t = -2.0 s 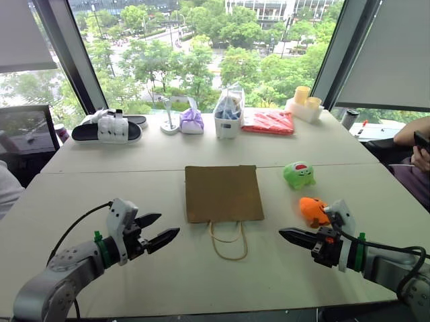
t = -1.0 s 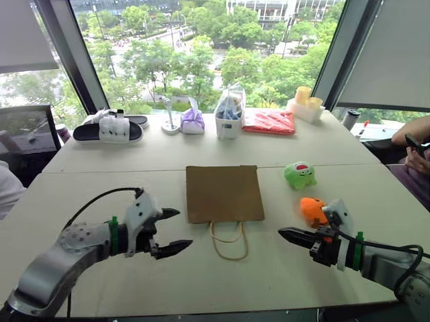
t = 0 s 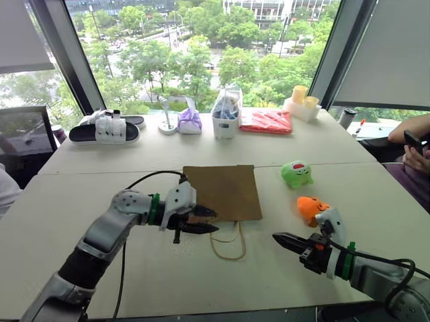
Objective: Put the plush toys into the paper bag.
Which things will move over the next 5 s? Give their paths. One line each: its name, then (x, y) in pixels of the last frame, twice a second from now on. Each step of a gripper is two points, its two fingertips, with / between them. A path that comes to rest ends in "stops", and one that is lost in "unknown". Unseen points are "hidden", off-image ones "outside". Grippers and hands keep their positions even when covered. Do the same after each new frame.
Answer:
brown paper bag: (224, 195) (224, 195) (224, 195) (230, 179) (228, 180) (226, 180) (226, 182) (230, 184) stops
orange pumpkin plush toy: (315, 211) (315, 211) (315, 211) (315, 211) (313, 210) (311, 209) (311, 209) (311, 209) (298, 199) (281, 186) (245, 190)
left gripper: (217, 215)/(219, 229) (222, 220)/(221, 254) (223, 225)/(224, 227) (234, 172)/(235, 174) (242, 156)/(242, 158) (249, 139)/(249, 141) (241, 149)/(243, 151) (249, 158)/(250, 160) (249, 159)/(250, 161) (251, 158)/(251, 160) (250, 153)/(251, 155)
right gripper: (272, 235)/(273, 234) (269, 231)/(270, 229) (267, 233)/(269, 231) (241, 201)/(243, 199) (236, 198)/(238, 197) (232, 196)/(233, 195) (236, 191)/(238, 190) (301, 193)/(329, 185) (291, 197)/(311, 190) (277, 190)/(290, 182) (240, 192)/(251, 180)

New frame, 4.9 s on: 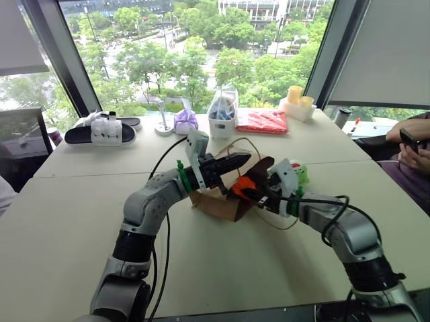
brown paper bag: (231, 185) (232, 185) (230, 184) (230, 184) (230, 183) (230, 183) (230, 182) (230, 180) (231, 178) (235, 175) (243, 180)
orange pumpkin plush toy: (246, 189) (240, 192) (236, 191) (236, 191) (237, 190) (238, 188) (238, 187) (236, 185) (235, 184) (237, 184) hidden
green plush toy: (292, 174) (292, 174) (292, 174) (292, 172) (277, 174) (258, 177) (245, 176) (242, 173) (241, 172) (241, 170) (250, 173)
left gripper: (250, 154)/(251, 156) (248, 150)/(249, 152) (245, 151)/(247, 153) (244, 150)/(244, 152) (246, 148)/(247, 150) (250, 145)/(251, 147) (249, 142)/(250, 144) (241, 139)/(242, 140) (239, 134)/(240, 136) (233, 126)/(234, 128) (228, 129)/(229, 131)
right gripper: (242, 191)/(252, 181) (234, 195)/(247, 177) (287, 161)/(310, 156) (283, 168)/(300, 163) (268, 174)/(281, 167) (250, 179)/(260, 170) (242, 180)/(254, 167) (260, 175)/(280, 164) (277, 190)/(285, 186) (286, 177)/(288, 176) (287, 154)/(289, 153)

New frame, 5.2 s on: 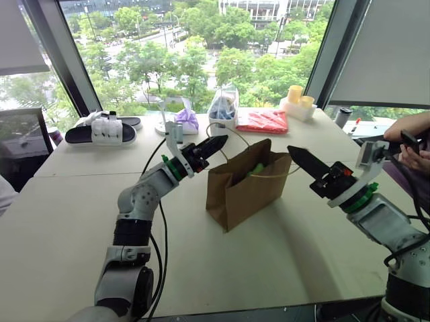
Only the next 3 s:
brown paper bag: (247, 185) (247, 185) (248, 185) (246, 185) (248, 183) (256, 183) (259, 199)
left gripper: (226, 135)/(228, 137) (206, 143)/(211, 145) (187, 164)/(199, 173) (215, 176)/(227, 193) (233, 174)/(239, 182) (237, 170)/(239, 173) (237, 185)/(239, 188)
right gripper: (287, 147)/(289, 146) (277, 172)/(279, 170) (250, 198)/(252, 196) (233, 193)/(235, 192) (229, 203)/(231, 202) (234, 235)/(235, 233) (245, 261)/(246, 259)

